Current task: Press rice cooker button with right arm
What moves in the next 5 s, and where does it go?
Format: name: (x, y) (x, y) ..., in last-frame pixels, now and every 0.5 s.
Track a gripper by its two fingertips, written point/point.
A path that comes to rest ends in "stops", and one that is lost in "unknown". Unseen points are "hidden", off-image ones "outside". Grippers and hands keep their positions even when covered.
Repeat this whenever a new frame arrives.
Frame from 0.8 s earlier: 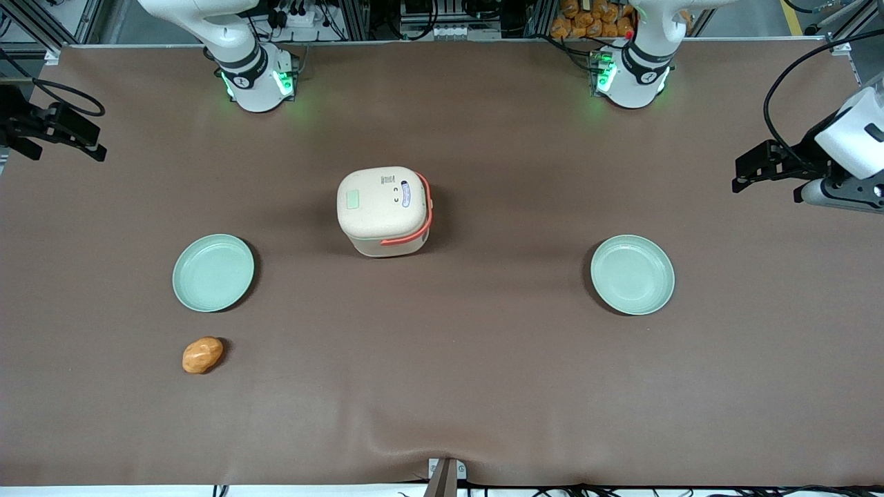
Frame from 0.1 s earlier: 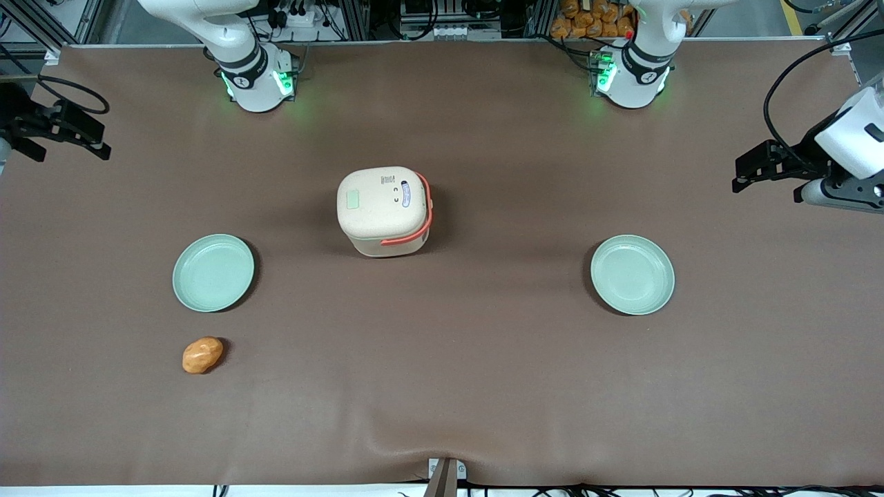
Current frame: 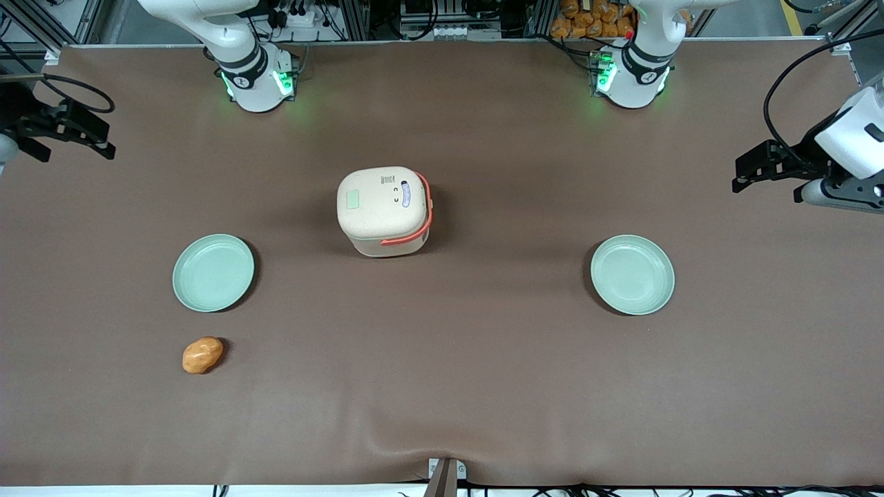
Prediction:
left gripper: (112, 159)/(115, 150) (158, 151)/(161, 144) (216, 147)/(219, 141) (257, 150)/(260, 145) (287, 162)/(290, 157) (316, 177)/(318, 173) (339, 192)/(342, 188) (351, 198)/(354, 194) (352, 201)/(355, 197) (353, 201)/(356, 197) (346, 197)/(348, 193)

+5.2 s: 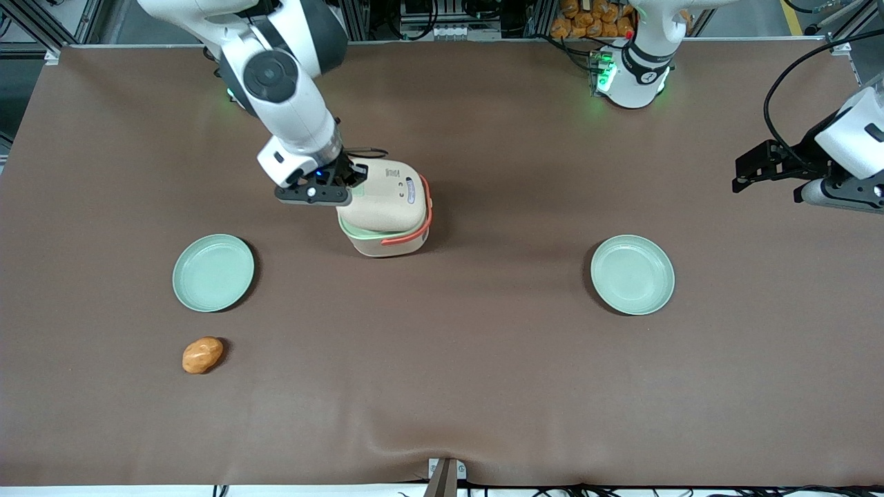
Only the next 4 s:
left gripper: (340, 195)/(343, 191) (293, 182)/(296, 177) (183, 181)/(187, 174) (106, 179)/(110, 171) (70, 177)/(75, 168) (65, 169)/(69, 161) (80, 161)/(83, 153) (92, 158)/(96, 150) (90, 156)/(94, 148)

